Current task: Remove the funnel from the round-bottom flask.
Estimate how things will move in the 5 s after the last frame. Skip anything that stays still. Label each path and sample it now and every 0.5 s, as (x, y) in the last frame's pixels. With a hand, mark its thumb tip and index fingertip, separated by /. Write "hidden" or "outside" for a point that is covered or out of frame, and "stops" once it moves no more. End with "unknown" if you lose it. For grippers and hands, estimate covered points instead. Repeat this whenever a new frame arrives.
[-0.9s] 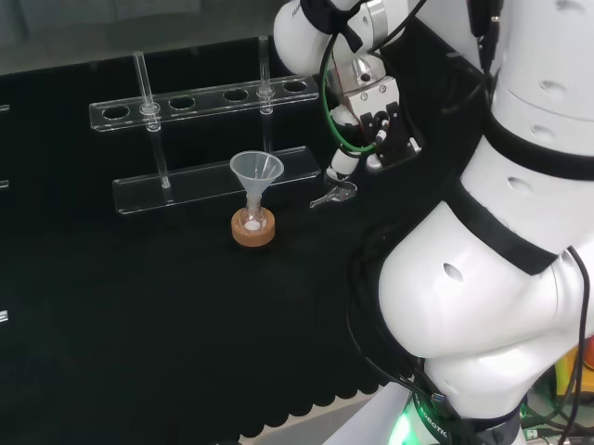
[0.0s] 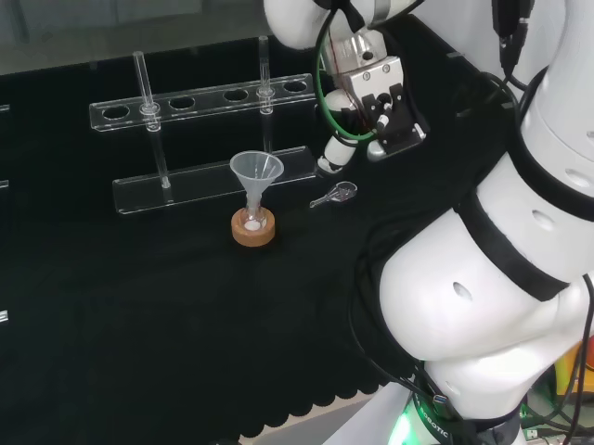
translucent plastic funnel: (256, 177) (256, 177) (256, 177) (256, 177) (256, 177) (256, 177) (256, 177) (256, 177) (255, 176) (245, 171) (237, 164)
white robot hand: (320, 173)/(314, 116) (288, 163)/(279, 106) (257, 173)/(251, 115) (242, 188)/(234, 131) (241, 191)/(231, 133) (244, 201)/(234, 143) (245, 203)/(235, 146) (246, 203)/(231, 146) (248, 200)/(241, 160) (240, 196)/(234, 161) (236, 190)/(228, 155)

